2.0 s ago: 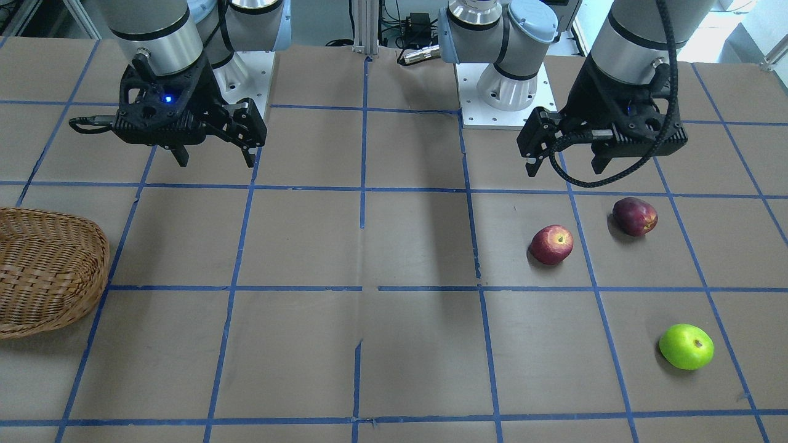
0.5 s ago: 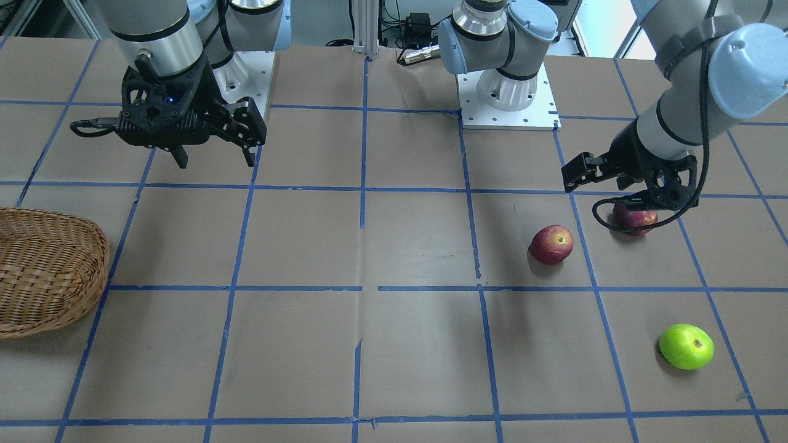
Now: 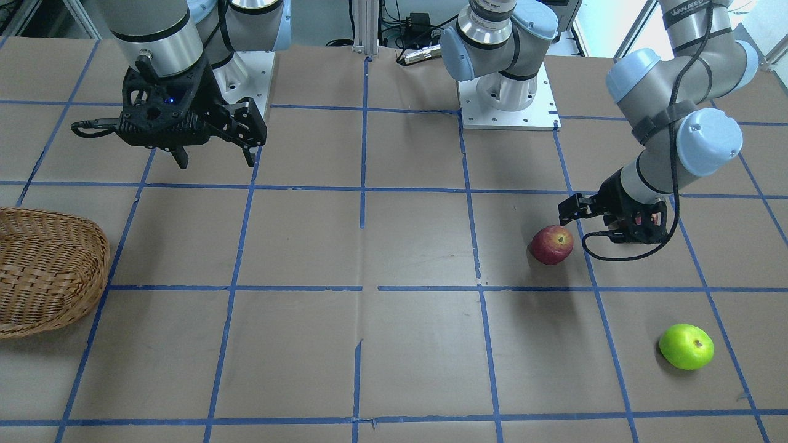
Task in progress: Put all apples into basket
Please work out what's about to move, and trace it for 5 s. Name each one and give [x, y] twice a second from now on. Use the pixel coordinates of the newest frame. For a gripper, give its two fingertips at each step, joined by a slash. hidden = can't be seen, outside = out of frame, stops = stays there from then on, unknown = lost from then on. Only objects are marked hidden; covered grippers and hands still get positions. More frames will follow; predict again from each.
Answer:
red apple: [552, 245] [552, 245] [552, 245] [549, 245] [473, 257] [397, 270] [359, 282] [357, 289] [357, 289] [357, 289] [315, 288]
robot's left gripper: [601, 222]/[561, 221] [579, 233]/[543, 231] [570, 241]/[535, 239] [566, 248]/[535, 248] [525, 249]/[494, 253] [405, 259]/[370, 264] [374, 278]/[339, 283] [424, 290]/[378, 294] [571, 266]/[525, 271] [645, 222]/[601, 226] [671, 201]/[633, 204]
robot's right gripper: [251, 163]/[190, 165] [251, 164]/[190, 165] [251, 164]/[190, 166] [250, 165]/[189, 167] [250, 166]/[189, 167] [251, 165]/[189, 167] [251, 165]/[190, 167] [255, 175]/[194, 176] [322, 255]/[268, 256] [377, 284]/[330, 281] [382, 289]/[340, 286]

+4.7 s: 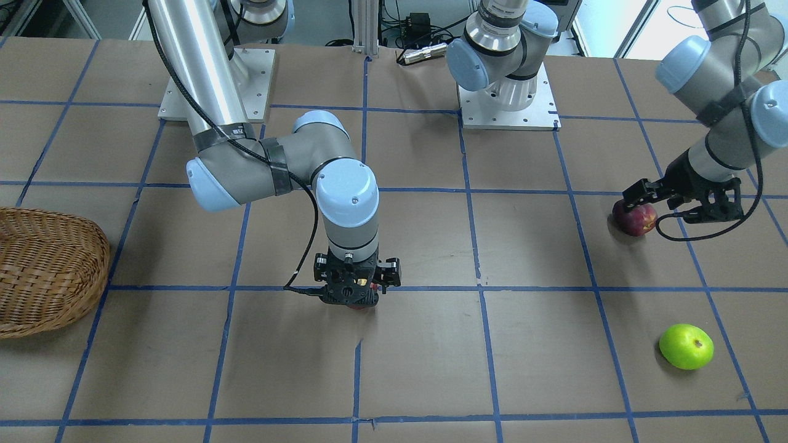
red apple: [357, 289] [281, 288] [205, 286] [151, 285] hidden hidden [2, 302] stops
dark purple-red apple: [634, 217] [634, 217] [634, 217] [631, 220] [619, 230] [566, 249] [454, 280] [386, 293] [364, 298] [355, 301] [347, 304]
robot's left gripper: [664, 207]/[624, 210] [669, 204]/[632, 206] [657, 220]/[623, 222] [648, 223]/[615, 226] [648, 224]/[617, 226] [581, 260]/[545, 259] [464, 285]/[426, 287] [398, 297]/[359, 297] [406, 302]/[361, 304] [513, 309]/[467, 310] [674, 313]/[629, 311]
robot's right gripper: [382, 288]/[337, 285] [380, 288]/[341, 287] [310, 280]/[268, 281] [134, 277]/[85, 285] [6, 275]/outside outside outside [55, 244]/outside [208, 255]/[152, 267] [306, 275]/[254, 279] [383, 291]/[335, 290]

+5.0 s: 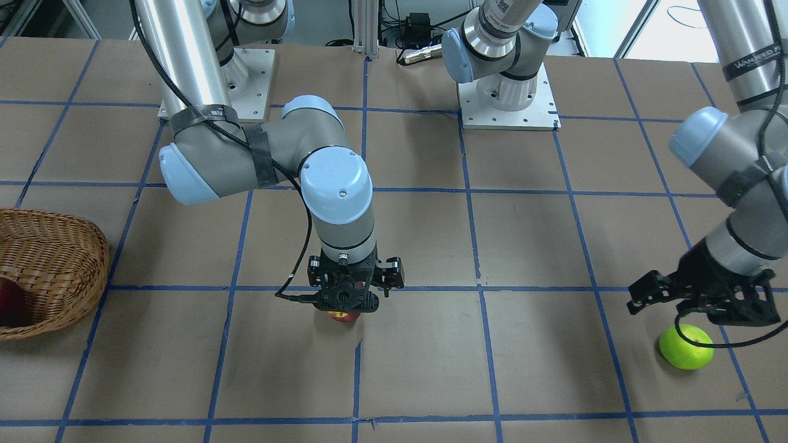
dark purple-red apple: [347, 304] hidden [347, 304] [296, 295] [235, 284] [160, 273] [108, 276] [73, 280] [38, 285] stops
green apple: [686, 346] [686, 346] [686, 346] [683, 345] [679, 344] [673, 341] [581, 328] [478, 314] [375, 300] [364, 294] [364, 289]
robot's left gripper: [673, 313]/[627, 311] [734, 342]/[684, 337] [733, 356]/[684, 351] [712, 354]/[667, 348] [695, 348]/[653, 342] [689, 342]/[651, 337] [608, 336]/[567, 335] [461, 318]/[417, 320] [387, 298]/[345, 301] [394, 291]/[348, 297] [487, 275]/[435, 282]
robot's right gripper: [383, 291]/[334, 289] [377, 302]/[329, 297] [373, 302]/[327, 294] [371, 302]/[328, 293] [343, 291]/[302, 285] [191, 266]/[144, 269] [72, 262]/[24, 273] [61, 257]/[6, 270] [110, 244]/[55, 258] [229, 250]/[178, 253] [315, 262]/[267, 260]

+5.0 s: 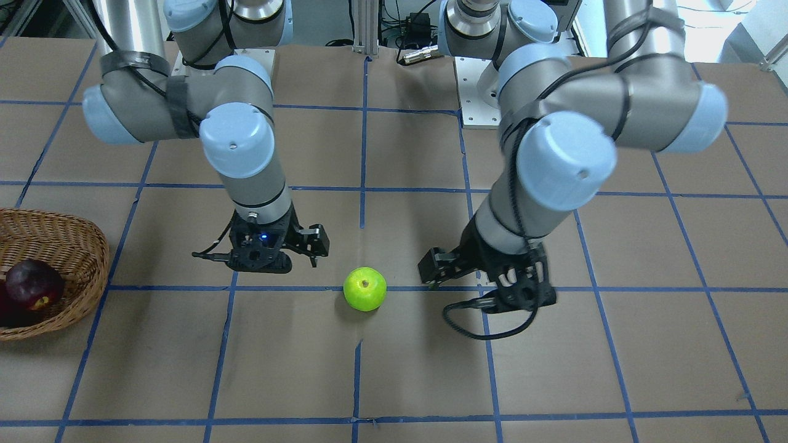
green apple: [364, 289] [364, 289] [364, 289] [338, 286] [307, 282] hidden hidden hidden hidden [10, 235] [26, 240]
robot's left gripper: [486, 276]/[433, 283] [606, 183]/[544, 187] [596, 141]/[534, 144] [582, 145]/[524, 148] [592, 142]/[534, 148] [586, 155]/[528, 161] [569, 154]/[513, 157] [577, 153]/[520, 158] stops
robot's right gripper: [314, 262]/[266, 260] [377, 273]/[330, 269] [386, 290]/[341, 287] [384, 293]/[342, 291] [334, 281]/[289, 281] [175, 265]/[123, 273] [31, 264]/outside outside outside outside [5, 199]/outside

